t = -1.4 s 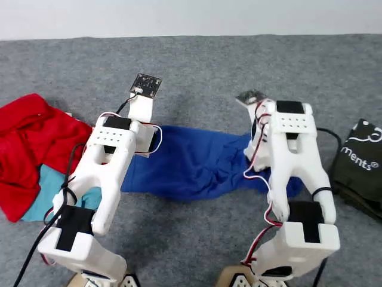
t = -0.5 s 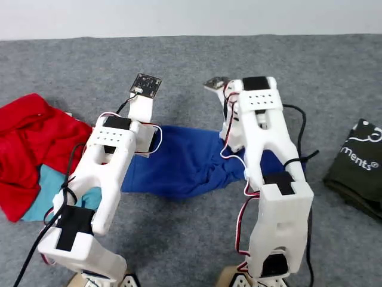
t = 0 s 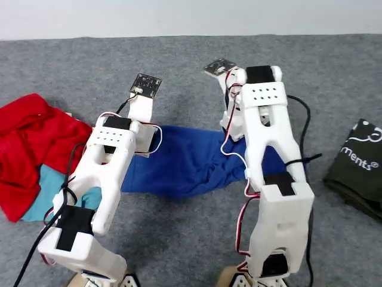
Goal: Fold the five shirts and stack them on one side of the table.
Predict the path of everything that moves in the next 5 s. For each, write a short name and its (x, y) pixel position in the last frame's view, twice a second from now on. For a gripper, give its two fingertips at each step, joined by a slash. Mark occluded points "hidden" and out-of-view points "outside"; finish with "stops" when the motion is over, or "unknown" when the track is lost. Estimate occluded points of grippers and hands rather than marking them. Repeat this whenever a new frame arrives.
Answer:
left gripper: (142, 155)/(137, 154) (142, 155)/(137, 154) (142, 155)/(137, 154) (142, 155)/(137, 154) (142, 155)/(137, 154) (142, 155)/(137, 154) (142, 155)/(137, 154) (161, 154)/(156, 152) (202, 155)/(198, 152) (237, 166)/(233, 163) (251, 165)/(248, 161)
right gripper: (242, 141)/(237, 143) (246, 151)/(241, 154) (250, 162)/(245, 164) (247, 161)/(243, 164) (254, 168)/(249, 170) (250, 162)/(246, 164) (245, 150)/(240, 152) (277, 158)/(271, 159) (324, 184)/(318, 182) (342, 220)/(338, 215) (349, 234)/(346, 228)

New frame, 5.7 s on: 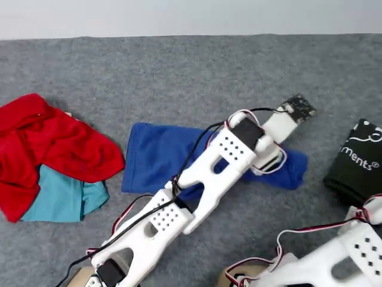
left gripper: (257, 167)/(254, 163) (244, 168)/(240, 165) (238, 165)/(234, 161) (233, 157)/(228, 154) (222, 156)/(218, 153) (216, 156)/(212, 152) (204, 138)/(199, 135) (206, 141)/(201, 137) (217, 155)/(213, 152) (214, 162)/(210, 158) (221, 154)/(217, 150)
right gripper: (349, 234)/(346, 228) (349, 234)/(346, 228) (349, 234)/(346, 228) (349, 234)/(346, 228) (349, 234)/(346, 228) (349, 234)/(346, 228) (347, 233)/(344, 228) (338, 232)/(335, 226) (335, 230)/(332, 225) stops

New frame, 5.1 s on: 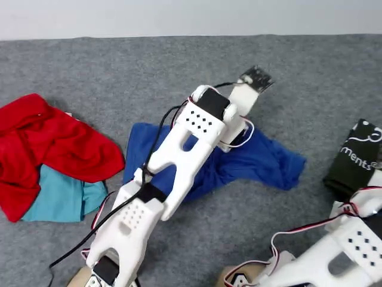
left gripper: (223, 151)/(219, 148) (171, 135)/(166, 133) (116, 149)/(110, 149) (97, 169)/(91, 168) (90, 173)/(84, 172) stops
right gripper: (335, 230)/(331, 224) (316, 213)/(311, 210) (293, 185)/(287, 184) (281, 168)/(276, 169) (276, 162)/(271, 163) (273, 165)/(268, 166) (270, 171)/(266, 173) (267, 170)/(262, 172) (266, 170)/(261, 171) (274, 178)/(269, 179) (287, 194)/(283, 195)

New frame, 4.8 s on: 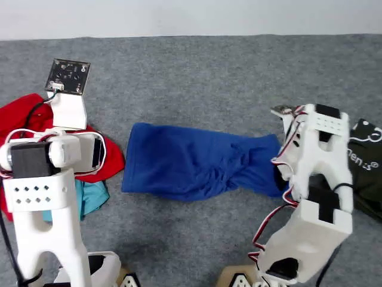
left gripper: (88, 174)/(82, 173) (88, 174)/(82, 173) (88, 174)/(82, 173) (91, 175)/(84, 175) (109, 181)/(102, 180) (117, 186)/(111, 185) (117, 189)/(112, 188) stops
right gripper: (285, 189)/(280, 190) (291, 202)/(286, 202) (296, 209)/(291, 210) (314, 202)/(309, 202) (296, 207)/(290, 209) (279, 209)/(274, 210) (266, 204)/(260, 207) (257, 193)/(252, 196) (251, 183)/(246, 186) (235, 179)/(231, 182) (225, 183)/(220, 186)

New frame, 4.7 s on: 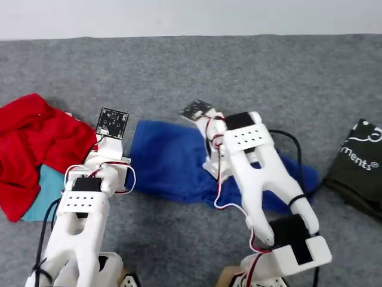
right gripper: (226, 178)/(221, 181) (224, 187)/(219, 190) (222, 196)/(217, 199) (219, 186)/(214, 189) (223, 181)/(218, 184) (232, 186)/(227, 189) (234, 184)/(229, 187) (228, 175)/(224, 178) (228, 174)/(223, 177) (222, 178)/(218, 181) (220, 183)/(215, 186)

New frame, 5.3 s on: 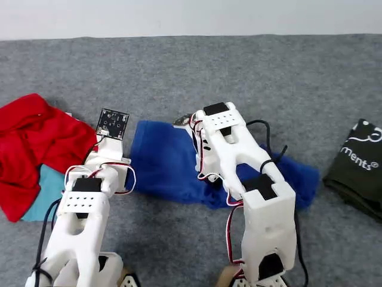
left gripper: (117, 190)/(112, 189) (117, 190)/(112, 188) (109, 185)/(104, 184) (104, 175)/(98, 173) (93, 176)/(87, 175) (92, 176)/(86, 174) (95, 175)/(89, 173) (106, 169)/(97, 168) (130, 158)/(112, 156) (152, 156)/(127, 151) (147, 162)/(123, 155)
right gripper: (220, 187)/(215, 190) (220, 174)/(215, 177) (248, 164)/(243, 166) (288, 172)/(282, 172) (296, 209)/(291, 208) (296, 209)/(290, 208) (291, 197)/(286, 195) (297, 194)/(292, 192) (318, 206)/(314, 202) (333, 215)/(329, 210) (334, 217)/(331, 212)

